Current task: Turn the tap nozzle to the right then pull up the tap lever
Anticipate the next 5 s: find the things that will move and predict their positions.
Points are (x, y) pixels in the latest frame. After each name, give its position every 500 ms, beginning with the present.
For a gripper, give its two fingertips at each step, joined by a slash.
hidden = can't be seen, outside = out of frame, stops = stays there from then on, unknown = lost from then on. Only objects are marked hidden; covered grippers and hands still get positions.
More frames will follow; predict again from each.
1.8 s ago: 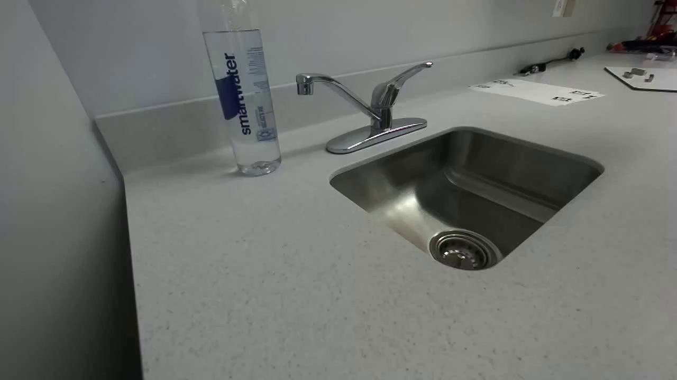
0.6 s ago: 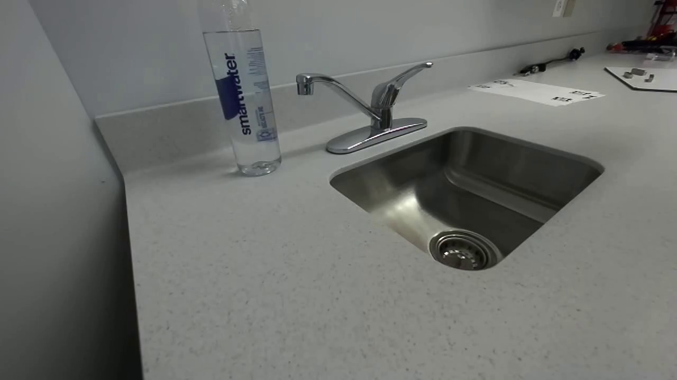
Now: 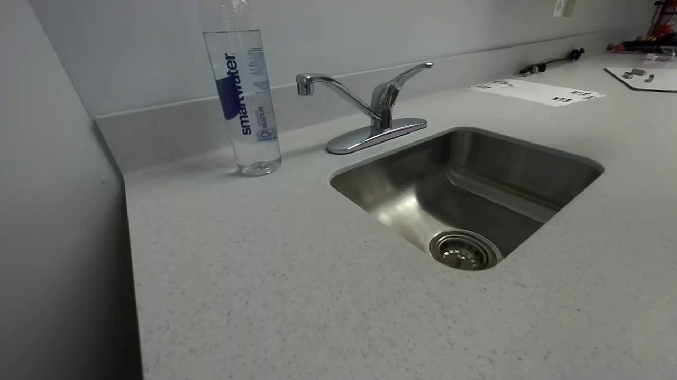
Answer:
gripper: outside outside outside outside outside outside (586, 14)/(606, 20) (462, 20)/(454, 23) (419, 14)/(400, 15) (418, 15)/(400, 16) (391, 20)/(364, 20)

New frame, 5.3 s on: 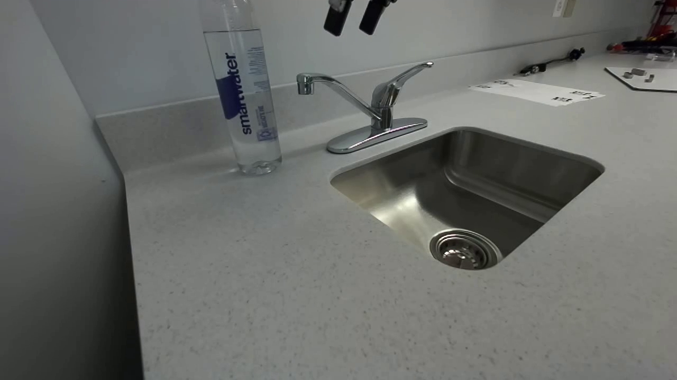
chrome tap nozzle: (336, 92) (336, 92) (336, 92) (336, 92) (340, 93) (348, 94) (361, 96) (382, 97) (413, 93) (434, 89) (441, 87)
gripper: (364, 32)/(332, 33) (315, 49)/(291, 50) (284, 65)/(283, 65) (283, 79)/(283, 79) (304, 91)/(303, 91) (320, 95)/(320, 95) (339, 96)/(338, 96) (364, 99)/(363, 99) (394, 101)/(394, 101) (422, 98)/(422, 98) (436, 94)/(436, 95)

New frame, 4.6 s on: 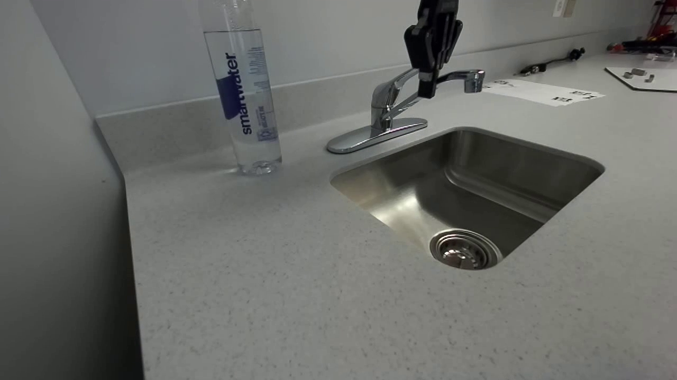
gripper: (426, 97)/(426, 97) (439, 94)/(439, 94) (451, 91)/(451, 91) (445, 86)/(445, 86) (433, 71)/(433, 71) (434, 66)/(433, 66) (435, 74)/(435, 75) (429, 75)/(428, 75) (416, 69)/(416, 69) (409, 73)/(409, 73) (410, 81)/(410, 81)

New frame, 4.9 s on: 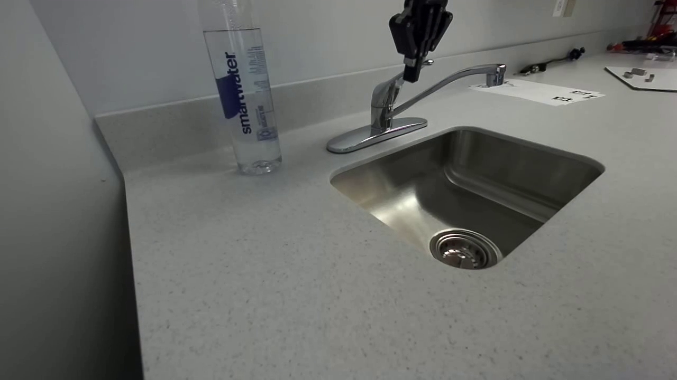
chrome tap lever: (400, 81) (400, 81) (400, 80) (400, 80) (400, 80) (399, 79) (395, 75) (391, 71) stops
gripper: (410, 82)/(410, 82) (411, 78)/(410, 78) (397, 59)/(397, 59) (393, 59)/(393, 60) (409, 75)/(408, 75) (427, 73)/(426, 73) (420, 61)/(420, 61) (404, 51)/(404, 51) (400, 53)/(399, 53) (400, 52)/(399, 52) (403, 41)/(403, 41)

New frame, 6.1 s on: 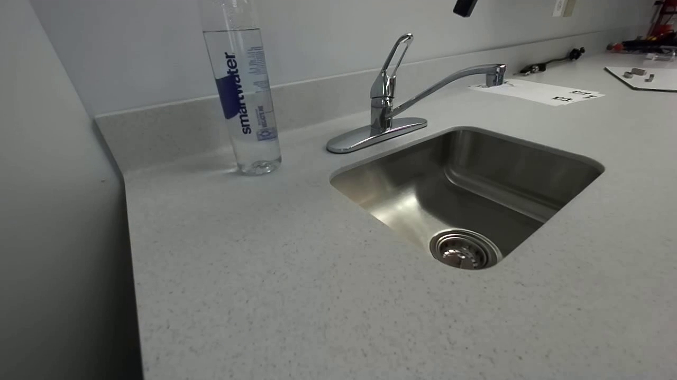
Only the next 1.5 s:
gripper: (460, 16)/(460, 16) (492, 0)/outside outside outside

